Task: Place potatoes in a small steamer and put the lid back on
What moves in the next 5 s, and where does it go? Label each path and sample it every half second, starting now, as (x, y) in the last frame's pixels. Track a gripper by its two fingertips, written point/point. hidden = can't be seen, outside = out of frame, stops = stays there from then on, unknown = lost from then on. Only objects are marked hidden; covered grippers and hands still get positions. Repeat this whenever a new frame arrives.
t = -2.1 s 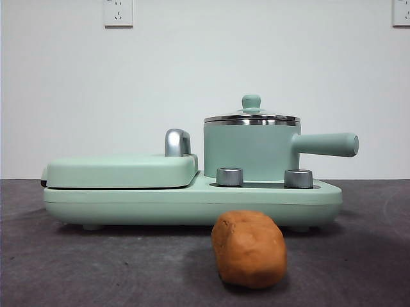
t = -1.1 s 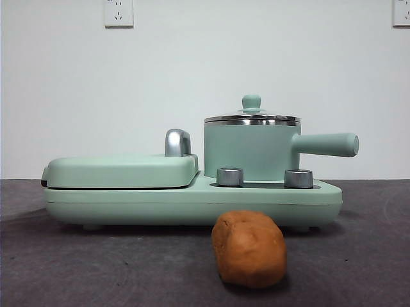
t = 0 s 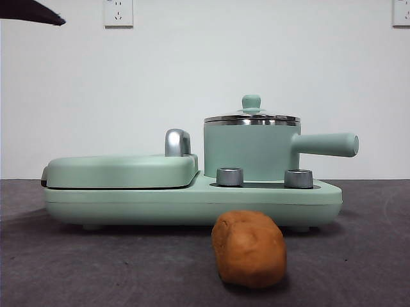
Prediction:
glass lid with green knob: (252, 114) (252, 114) (252, 114) (252, 114) (252, 114) (252, 114) (252, 114) (252, 114) (252, 106) (247, 58) (208, 47)
left gripper: (65, 22)/(80, 0) (112, 5)/(135, 0) (180, 15)/(213, 2) (216, 59)/(255, 41) (234, 85)/(273, 75) (237, 104)/(275, 94) (239, 110)/(272, 105) (243, 108)/(265, 106) (243, 98)/(264, 97) (239, 44)/(261, 43) (202, 30)/(223, 29)

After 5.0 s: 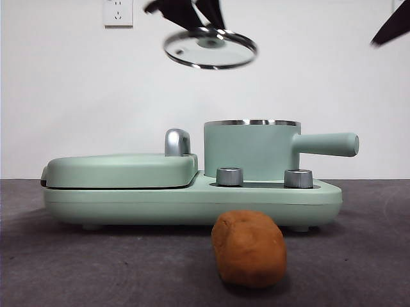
orange-brown potato: (249, 249) (249, 249) (249, 247) (241, 176) (257, 93) (253, 130) hidden hidden hidden hidden hidden
glass lid with green knob: (210, 47) (166, 31) (154, 24) (149, 26) (145, 27) (144, 28) (145, 28) (156, 27) (189, 24) (234, 64) (251, 91)
left gripper: (204, 31)/(224, 29) (160, 13)/(182, 13) (149, 5)/(171, 6) (144, 7)/(166, 7) (139, 8)/(161, 9) (139, 8)/(161, 10) (140, 8)/(161, 10) (151, 7)/(173, 8) (185, 2)/(206, 3) (229, 47)/(251, 48) (244, 78)/(266, 79)
right gripper: (307, 0)/(373, 45) (221, 110)/(300, 140) (198, 246)/(288, 248) (216, 178)/(270, 165) (242, 94)/(276, 90) (236, 129)/(266, 128) (241, 91)/(283, 99) (266, 3)/(313, 25) outside outside outside

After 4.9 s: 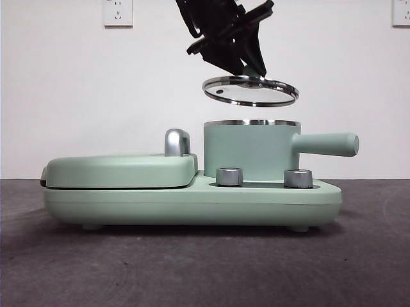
glass lid with green knob: (250, 89) (255, 107) (253, 109) (254, 111) (252, 113) stops
left gripper: (243, 75)/(265, 76) (247, 97)/(269, 97) (245, 98)/(267, 99) (246, 105)/(267, 104) (244, 108)/(266, 106) (211, 74)/(248, 65) (163, 4)/(195, 0) outside outside outside outside

